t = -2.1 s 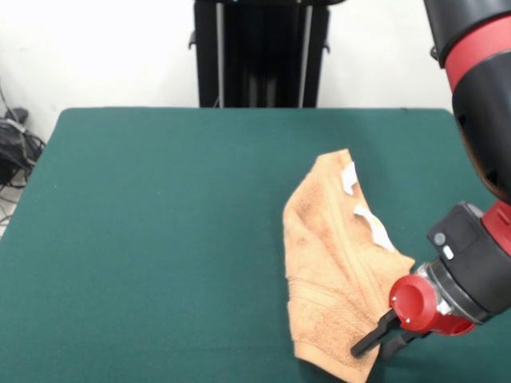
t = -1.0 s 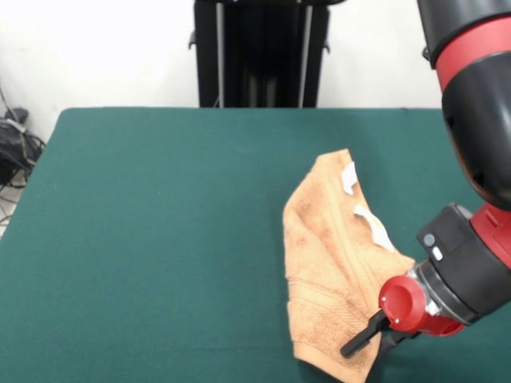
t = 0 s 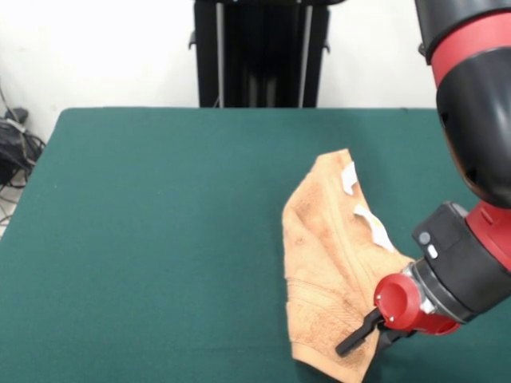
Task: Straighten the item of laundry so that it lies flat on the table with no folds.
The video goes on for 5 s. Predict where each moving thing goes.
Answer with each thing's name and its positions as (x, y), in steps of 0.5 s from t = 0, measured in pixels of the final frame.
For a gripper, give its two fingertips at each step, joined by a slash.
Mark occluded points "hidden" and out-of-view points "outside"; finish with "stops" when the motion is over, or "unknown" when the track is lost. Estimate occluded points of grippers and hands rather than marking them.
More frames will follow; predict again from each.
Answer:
orange towel: (341, 268) (340, 268) (340, 268) (339, 269) (338, 269) (337, 269) (336, 268) (334, 263) (331, 259) (325, 256) (323, 257)
gripper: (368, 360)/(348, 360) (366, 359)/(345, 358) (370, 359)/(348, 358) (359, 364)/(359, 364) (355, 363)/(355, 363) (352, 362)/(352, 362) (339, 360)/(339, 360) (301, 350)/(301, 350) (264, 317)/(264, 317) (241, 295)/(241, 295) (231, 315)/(231, 315)

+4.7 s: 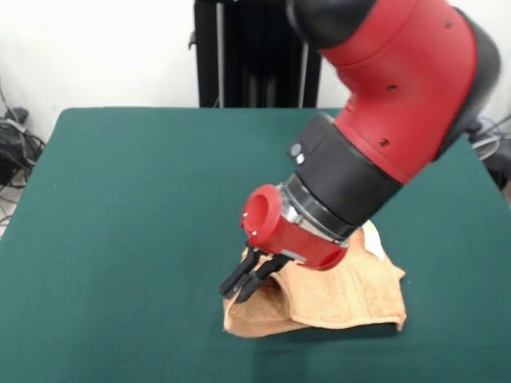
orange towel: (322, 255) (323, 259) (324, 259) (322, 259) (318, 259) (313, 259) (312, 261) (311, 261) (309, 260) (305, 257) (304, 257)
gripper: (236, 297)/(236, 297) (234, 321)/(234, 321) (248, 329)/(248, 329) (244, 318)/(244, 318) (234, 309)/(234, 309) (212, 306)/(212, 306) (208, 308)/(208, 308) (209, 310)/(209, 310) (205, 308)/(205, 308) (184, 307)/(184, 307) (178, 306)/(178, 306)

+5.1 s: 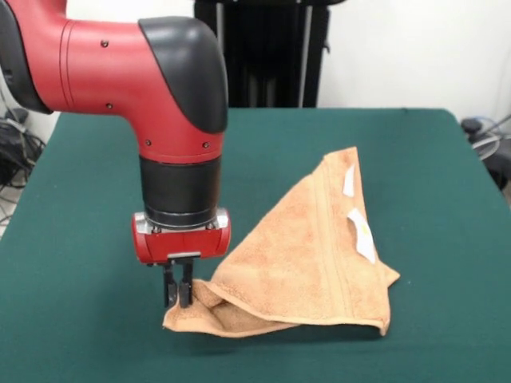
orange towel: (304, 257) (304, 259) (305, 259) (305, 259) (305, 259) (305, 258) (300, 257) (294, 256) stops
gripper: (181, 308)/(181, 308) (182, 311)/(182, 311) (187, 311)/(187, 311) (188, 314)/(188, 314) (192, 313)/(192, 313) (190, 309)/(190, 309) (182, 306)/(182, 306) (166, 304)/(166, 304) (164, 304)/(164, 304) (165, 304)/(165, 304) (163, 300)/(163, 300)

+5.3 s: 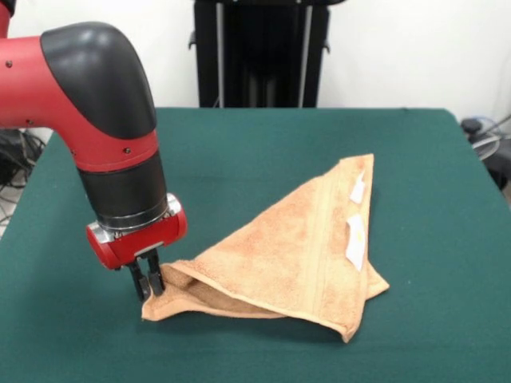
gripper: (156, 296)/(156, 296) (147, 295)/(147, 295) (147, 296)/(147, 296) (146, 297)/(146, 297) (142, 306)/(142, 306) (153, 301)/(122, 317) (152, 301)/(121, 318) (153, 302)/(122, 319) (192, 316)/(161, 337) (236, 339)/(204, 363) (247, 349)/(214, 374)

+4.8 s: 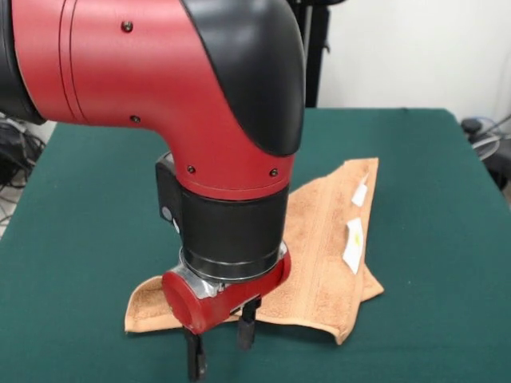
gripper: (244, 351)/(211, 376) (284, 340)/(253, 366) (378, 343)/(354, 371) (426, 339)/(407, 367) (406, 328)/(388, 354) (368, 326)/(349, 351) (353, 331)/(334, 355) (342, 337)/(320, 361) (321, 331)/(297, 355) (313, 326)/(290, 349) (310, 319)/(288, 340)

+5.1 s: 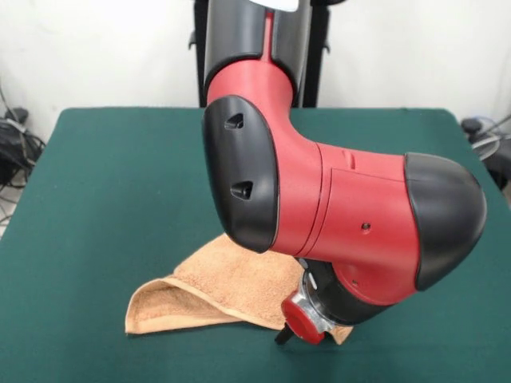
gripper: (310, 318)/(288, 339) (314, 318)/(293, 339) (324, 312)/(301, 334) (343, 297)/(319, 318) (351, 298)/(327, 320) (350, 298)/(326, 320) (350, 313)/(327, 336) (354, 326)/(331, 349) (359, 325)/(336, 348) (365, 321)/(343, 344) (369, 317)/(347, 340)

